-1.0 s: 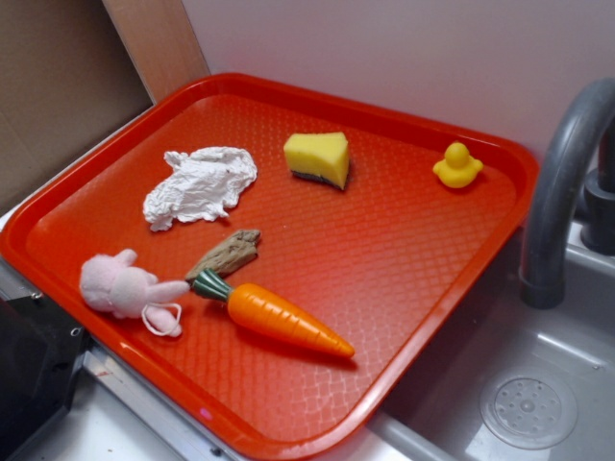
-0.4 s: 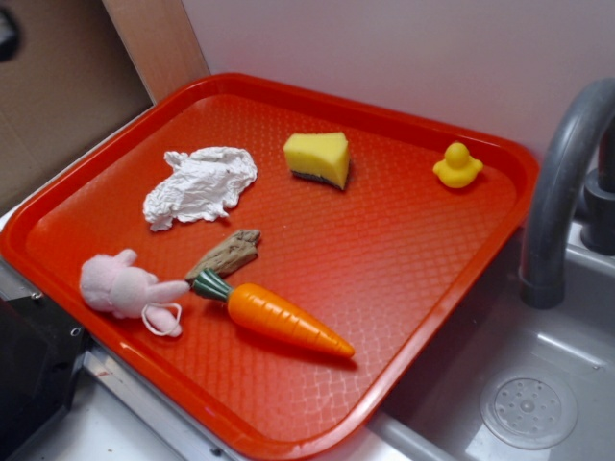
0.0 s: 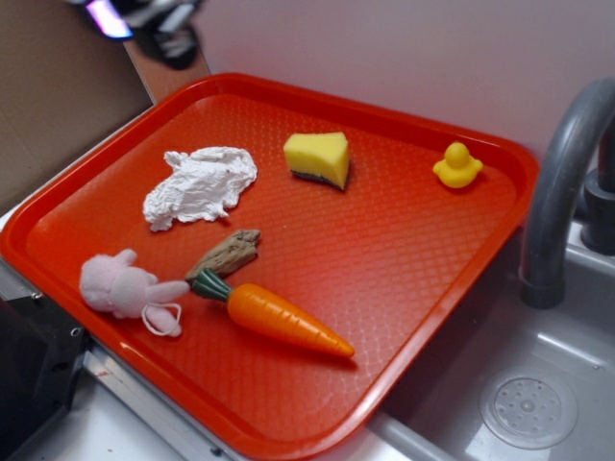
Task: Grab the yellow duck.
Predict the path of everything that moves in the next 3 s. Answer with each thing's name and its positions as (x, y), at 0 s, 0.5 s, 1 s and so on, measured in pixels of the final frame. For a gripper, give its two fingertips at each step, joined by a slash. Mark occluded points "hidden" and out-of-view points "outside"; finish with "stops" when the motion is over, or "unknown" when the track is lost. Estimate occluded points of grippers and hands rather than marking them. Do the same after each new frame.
yellow rubber duck: (457, 167) (457, 167) (457, 167) (457, 167) (449, 162) (440, 157) hidden
yellow sponge: (317, 158) (317, 158) (317, 158) (317, 158) (318, 158) (317, 158) (305, 158)
robot's right gripper: (142, 35)/(188, 57) (312, 65)/(365, 94) (406, 128)/(460, 155) (452, 157)/(505, 177) (449, 167)/(489, 182) (426, 168)/(463, 182) (306, 87)/(342, 101)

